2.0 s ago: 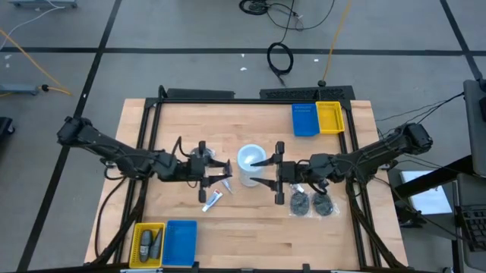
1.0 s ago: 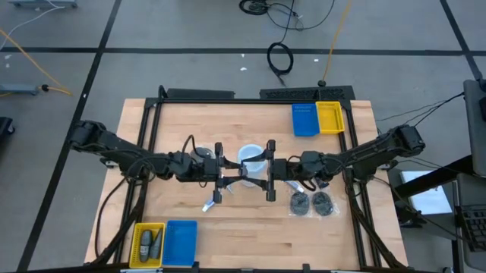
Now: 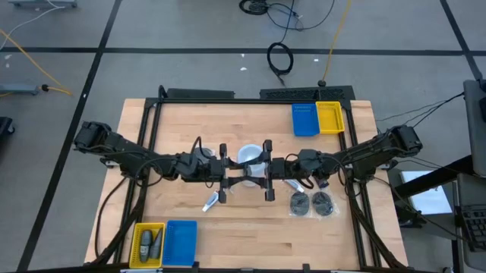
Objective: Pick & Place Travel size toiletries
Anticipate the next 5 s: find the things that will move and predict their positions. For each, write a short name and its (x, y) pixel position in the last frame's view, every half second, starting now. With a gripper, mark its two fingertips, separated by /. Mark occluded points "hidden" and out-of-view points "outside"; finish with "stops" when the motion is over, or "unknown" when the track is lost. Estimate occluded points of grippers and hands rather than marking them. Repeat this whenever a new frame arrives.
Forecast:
dark blue toiletry bottle: (248, 170) (248, 170) (247, 170) (248, 166) (252, 148) (262, 123) (276, 105) (295, 98) (303, 107) (305, 112) (305, 115)
robot's left gripper: (250, 171)/(250, 178) (250, 170)/(250, 179) (249, 169)/(250, 178) (245, 159)/(247, 178) (232, 160)/(234, 178) (231, 165)/(233, 183) stops
robot's right gripper: (240, 175)/(240, 164) (240, 173)/(240, 165) (240, 173)/(240, 165) (240, 173)/(240, 165) (243, 152)/(245, 145) (256, 127)/(260, 120) (271, 105)/(276, 100) (293, 96)/(298, 93) (302, 101)/(308, 99) (301, 105)/(306, 103) (301, 107)/(308, 105)

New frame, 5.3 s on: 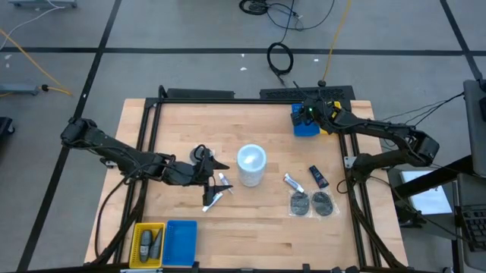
robot's right gripper: (300, 107)/(308, 105) (300, 108)/(309, 105) (300, 108)/(309, 105) (288, 125)/(295, 120) (294, 148)/(300, 142) (305, 167)/(311, 160) (312, 171)/(319, 165) (311, 173)/(317, 167) (307, 174)/(313, 168) stops

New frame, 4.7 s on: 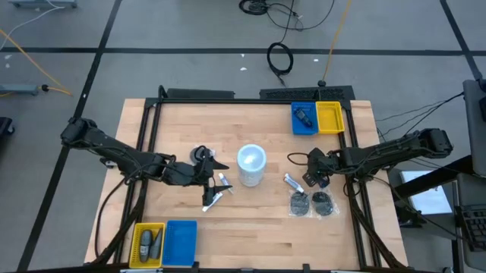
dark blue toiletry tube: (319, 177) (319, 177) (315, 176) (309, 160) (302, 144) (298, 130) (298, 122) stops
robot's right gripper: (308, 173)/(313, 169) (308, 173)/(312, 169) (303, 171)/(307, 167) (294, 161)/(297, 157) (288, 139)/(291, 135) (296, 118)/(300, 116) (299, 106)/(304, 105) (303, 104)/(309, 102) (304, 103)/(310, 102) (303, 103)/(310, 102) (295, 107)/(303, 105)

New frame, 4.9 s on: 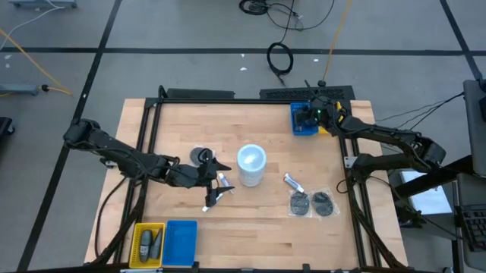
robot's right gripper: (301, 105)/(309, 103) (277, 132)/(281, 127) (275, 167)/(277, 161) (285, 193)/(287, 186) (294, 196)/(296, 190) (300, 193)/(304, 187) (299, 193)/(303, 187) (297, 194)/(301, 188) (297, 194)/(301, 189) (298, 193)/(299, 191) (292, 191)/(293, 190)

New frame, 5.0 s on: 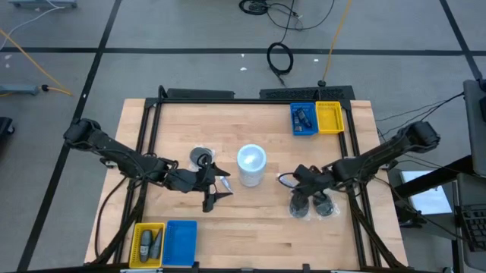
white toothpaste tube: (287, 183) (276, 181) (272, 177) (267, 177) (256, 181) (247, 183) stops
robot's left gripper: (231, 176)/(232, 193) (231, 176)/(232, 193) (234, 175)/(235, 193) (236, 171)/(237, 189) (237, 171)/(238, 188) (237, 170)/(238, 187) (236, 168)/(239, 184) (238, 168)/(241, 183) (240, 172)/(241, 180) (240, 179)/(241, 179) (240, 182)/(240, 182)
robot's right gripper: (292, 191)/(293, 190) (280, 189)/(281, 187) (276, 185)/(276, 182) (270, 186)/(270, 184) (256, 190)/(256, 188) (252, 188)/(253, 186) (252, 187)/(253, 184) stops

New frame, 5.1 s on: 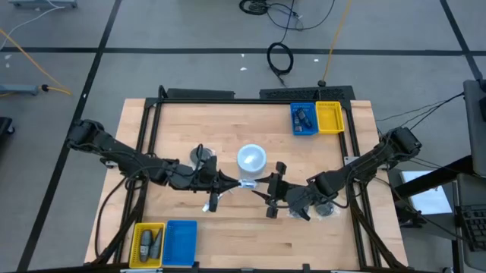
white toothpaste tube: (248, 184) (240, 193) (213, 214) (192, 228) (175, 237) (176, 236) stops
robot's left gripper: (240, 184)/(240, 184) (232, 193)/(232, 193) (207, 212)/(207, 212) (183, 232)/(183, 232) (174, 235)/(174, 235) (174, 234)/(174, 235) (178, 228)/(178, 232) (191, 214)/(191, 218) (198, 206)/(199, 210) (205, 209)/(207, 212) (205, 208)/(207, 211)

